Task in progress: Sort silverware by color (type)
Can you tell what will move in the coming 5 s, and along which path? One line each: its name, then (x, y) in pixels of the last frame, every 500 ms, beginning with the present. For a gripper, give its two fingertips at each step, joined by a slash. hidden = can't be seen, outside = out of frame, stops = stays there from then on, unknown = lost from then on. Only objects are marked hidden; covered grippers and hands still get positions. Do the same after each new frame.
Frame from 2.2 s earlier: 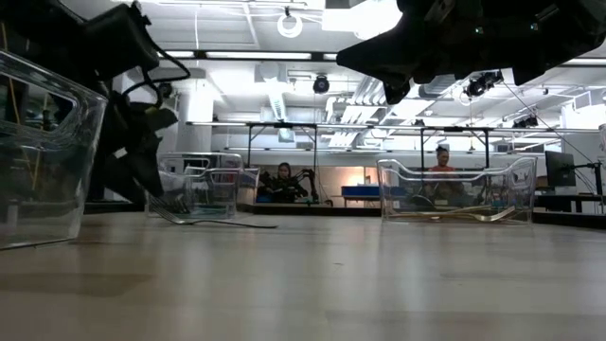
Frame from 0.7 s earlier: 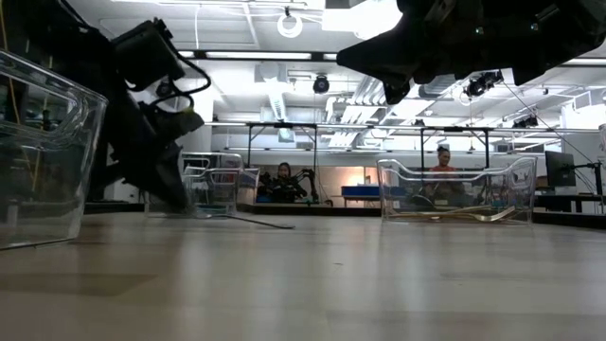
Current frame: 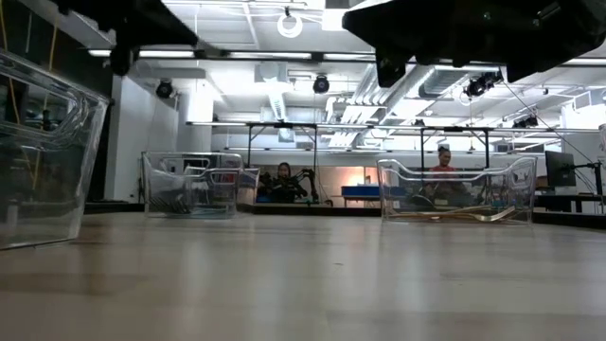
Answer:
black fork: (248, 54) (249, 70) (260, 69) (259, 79) (258, 89) (280, 102) (390, 71) hidden hidden hidden hidden
robot's left gripper: (200, 46)/(200, 46) (187, 39)/(187, 39) (202, 38)/(202, 38) (194, 41)/(194, 41) (197, 49)/(197, 49) (195, 50)/(195, 47) (161, 64)/(165, 59) (163, 60)/(167, 55) (173, 57)/(176, 53) stops
robot's right gripper: (342, 21)/(342, 21) (343, 19)/(343, 19) (305, 12)/(305, 13) (247, 66)/(257, 78) (249, 101)/(257, 105) (267, 110)/(267, 110) (379, 92)/(379, 92) outside outside outside outside

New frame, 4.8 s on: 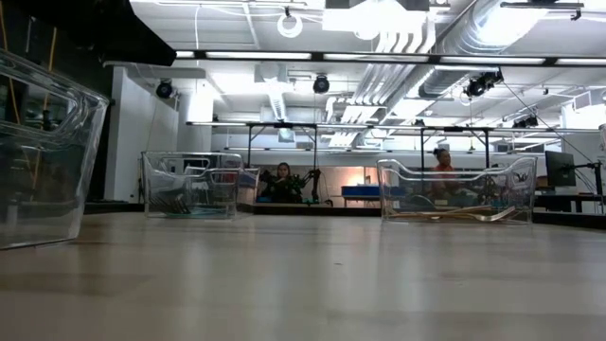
robot's left gripper: (173, 59)/(177, 55) (173, 59)/(177, 55) (173, 61)/(176, 55) (173, 62)/(175, 56) (182, 72)/(187, 68) (224, 67)/(224, 67) (181, 83)/(181, 83) (163, 86)/(163, 86) (163, 92)/(163, 92) stops
robot's right gripper: outside outside outside outside (360, 57)/(362, 64) (390, 103)/(390, 103) (427, 101)/(427, 105) (425, 86)/(424, 92) (439, 90)/(436, 95) (456, 87)/(450, 92) (473, 104)/(466, 109)

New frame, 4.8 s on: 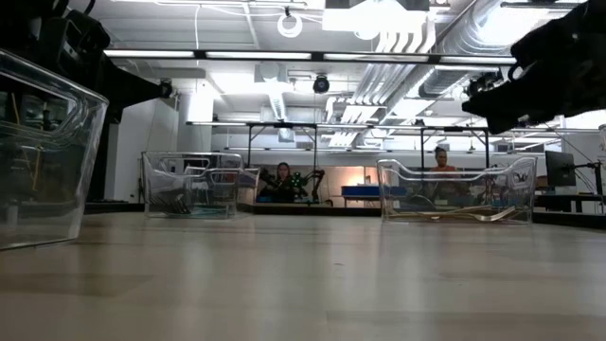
robot's left gripper: (163, 92)/(163, 92) (163, 92)/(163, 92) (158, 67)/(158, 67) (157, 74)/(157, 74) stops
robot's right gripper: (470, 100)/(463, 105) (463, 133)/(460, 136) (467, 101)/(463, 105) (473, 70)/(469, 76) stops

